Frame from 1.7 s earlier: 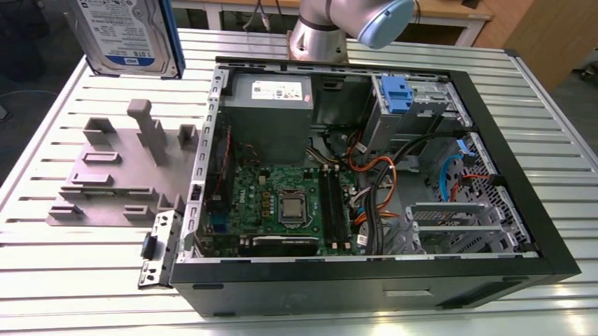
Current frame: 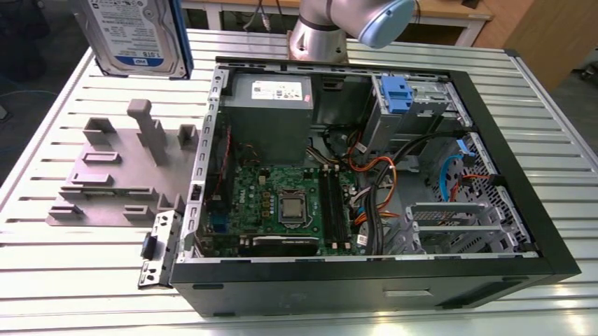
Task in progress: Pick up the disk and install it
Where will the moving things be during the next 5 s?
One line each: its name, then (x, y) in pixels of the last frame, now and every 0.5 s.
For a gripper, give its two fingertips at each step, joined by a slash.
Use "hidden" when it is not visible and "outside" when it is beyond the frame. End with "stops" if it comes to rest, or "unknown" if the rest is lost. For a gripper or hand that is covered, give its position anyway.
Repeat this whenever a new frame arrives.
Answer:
hard disk in blue caddy: (133, 21) (136, 21) (138, 21) (139, 22) (140, 22) (140, 22) (141, 22) (143, 22) stops

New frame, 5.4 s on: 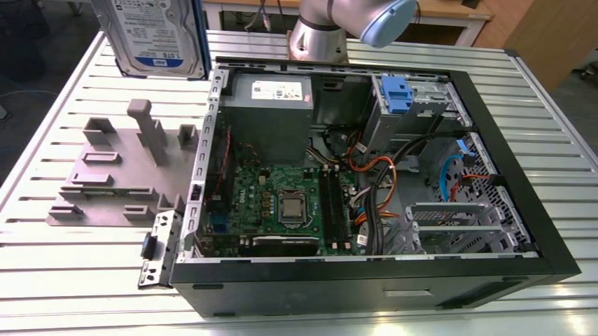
hard disk in blue caddy: (153, 23) (158, 23) (161, 23) (162, 23) (162, 23) (160, 27) (159, 31) (160, 37) (170, 39) (182, 40) (192, 41)
gripper: outside outside outside outside outside outside outside outside/(109, 2) outside/(124, 4) outside/(139, 6) outside/(154, 7)

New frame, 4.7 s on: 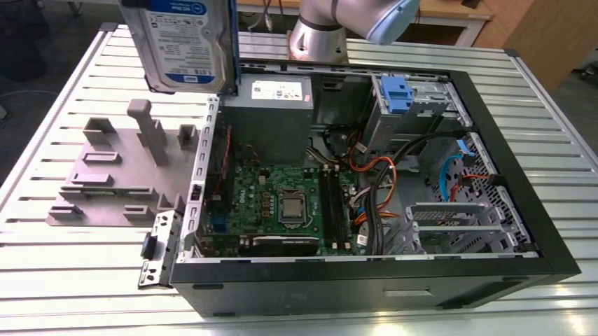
hard disk in blue caddy: (185, 40) (197, 41) (209, 42) (222, 43) (234, 44) (245, 45) (252, 45) (255, 47) (257, 51) (266, 53) (280, 54)
gripper: outside/(145, 6) outside/(159, 7) outside/(174, 9) outside/(190, 10) outside/(202, 12) outside/(213, 13) outside/(220, 14) (227, 2)/(224, 15) (227, 6)/(224, 20) (234, 10)/(231, 24) (253, 12)/(251, 27)

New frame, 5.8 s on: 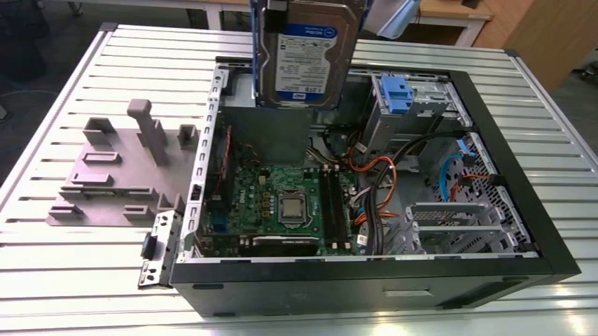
hard disk in blue caddy: (304, 56) (313, 57) (320, 58) (326, 58) (330, 59) (331, 59) (333, 60) (334, 60) (335, 60) (336, 62) (337, 65)
gripper: (280, 16)/(280, 31) (288, 20)/(288, 34) (294, 20)/(294, 35) (299, 21)/(299, 36) (302, 23)/(302, 37) (302, 23)/(303, 37) (303, 23)/(303, 37) (307, 23)/(308, 37) (307, 23)/(308, 37) (307, 25)/(308, 40) (308, 30)/(309, 45)

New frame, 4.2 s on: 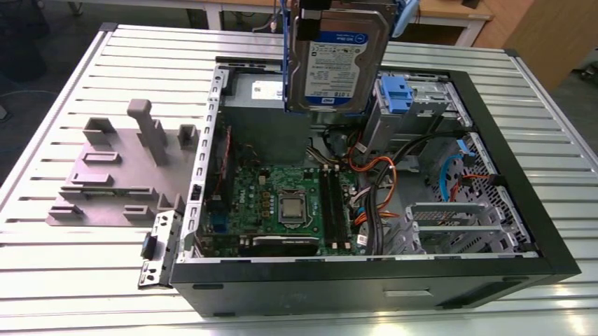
hard disk in blue caddy: (335, 60) (336, 64) (337, 66) (338, 67) (339, 68) (339, 68) (339, 69) (340, 75) (342, 81) (344, 88) (345, 95)
gripper: (307, 23)/(308, 38) (308, 27)/(308, 42) (308, 31)/(309, 46) (308, 31)/(309, 46) (308, 31)/(309, 46) (308, 31)/(309, 46) (308, 32)/(309, 47) (308, 36)/(309, 52) (309, 39)/(310, 55) (311, 47)/(312, 64) (313, 56)/(314, 74)

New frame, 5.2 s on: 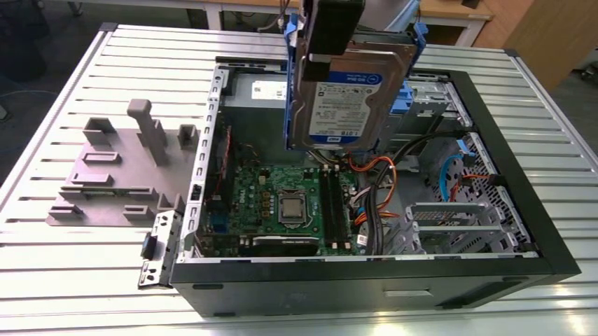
hard disk in blue caddy: (346, 98) (353, 102) (361, 106) (369, 109) (374, 117) (378, 125) (389, 127) (399, 128) (408, 129) (418, 129) (424, 130)
gripper: (314, 60)/(315, 78) (325, 63)/(326, 81) (336, 65)/(339, 83) (339, 70)/(342, 89) (341, 80)/(344, 100) (347, 86)/(350, 107) (358, 87)/(362, 108) (369, 88)/(374, 109) (380, 89)/(385, 110) (390, 89)/(395, 110) (395, 90)/(401, 111)

